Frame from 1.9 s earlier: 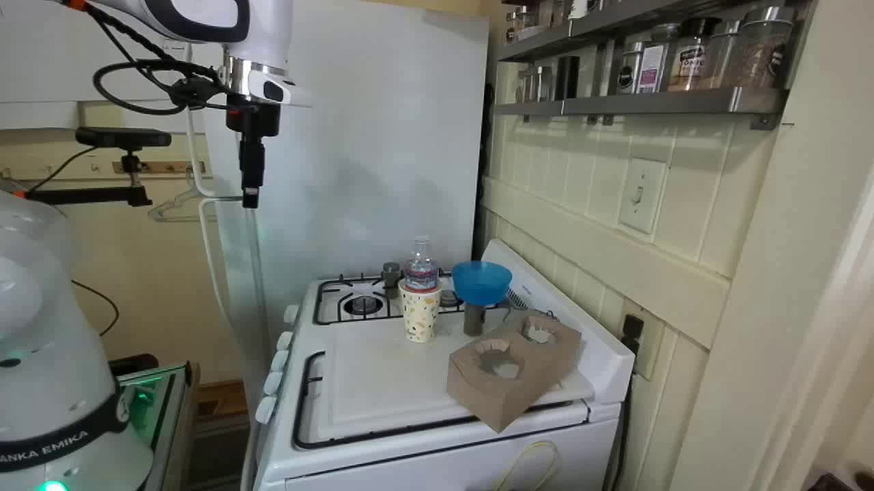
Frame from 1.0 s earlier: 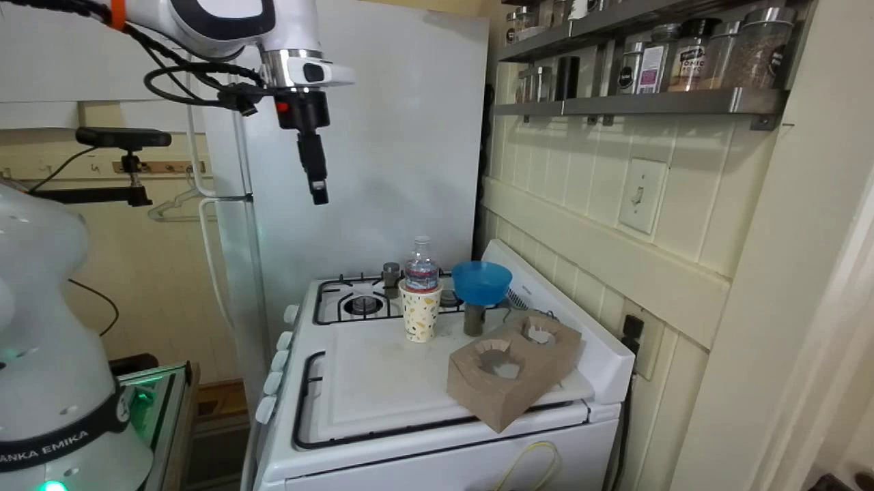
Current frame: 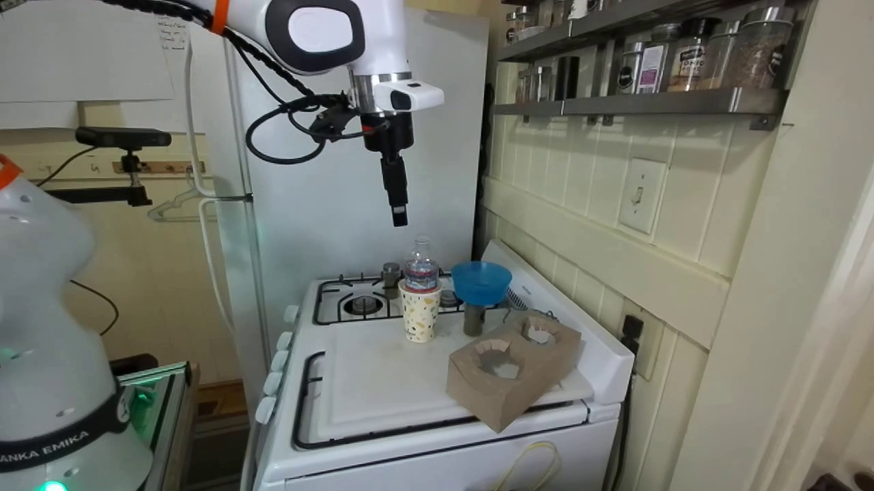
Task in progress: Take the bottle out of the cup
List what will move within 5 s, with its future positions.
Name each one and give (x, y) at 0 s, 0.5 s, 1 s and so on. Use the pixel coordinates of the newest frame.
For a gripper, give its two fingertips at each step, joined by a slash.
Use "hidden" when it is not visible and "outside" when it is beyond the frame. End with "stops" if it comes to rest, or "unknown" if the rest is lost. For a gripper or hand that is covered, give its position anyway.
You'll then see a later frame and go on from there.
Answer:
clear plastic water bottle: (421, 289) (421, 289) (421, 289) (421, 289) (421, 289) (421, 289) (421, 289) (417, 274) (396, 222) (365, 204) (350, 237)
gripper: (401, 226)/(397, 207) (407, 238)/(402, 219) (420, 248)/(413, 229) (430, 247)/(424, 234) (431, 247)/(424, 233) (424, 248)/(420, 236) (423, 245)/(420, 239) (420, 237)/(418, 231) (387, 172)/(385, 169) (344, 126)/(347, 124) (343, 189)/(349, 182)

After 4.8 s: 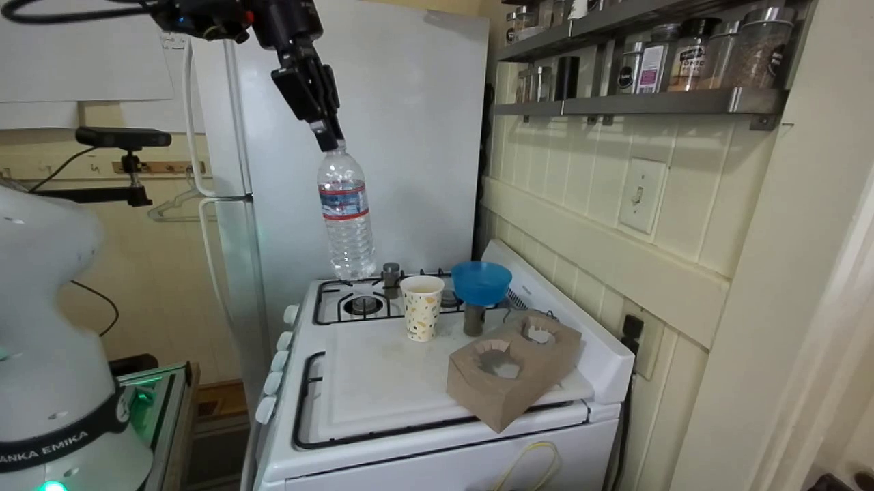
clear plastic water bottle: (345, 213) (356, 274) (358, 315) (360, 333) (365, 339) stops
gripper: (334, 154)/(340, 150) (350, 233)/(356, 223) (348, 269)/(356, 259) (355, 281)/(362, 272) (362, 282)/(369, 274) (362, 280)/(377, 264) (376, 244)/(388, 222) (422, 205)/(410, 190) (452, 194)/(426, 184) (466, 207)/(433, 196) (481, 218)/(446, 208)

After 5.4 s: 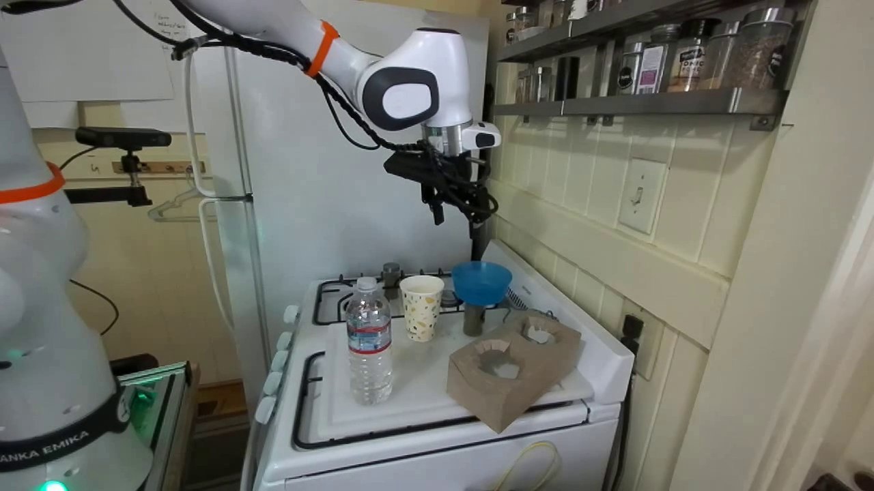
gripper: (474, 237)/(441, 225) (469, 247)/(437, 234) (470, 264)/(438, 248) (478, 280)/(447, 264) (474, 271)/(444, 255) stops

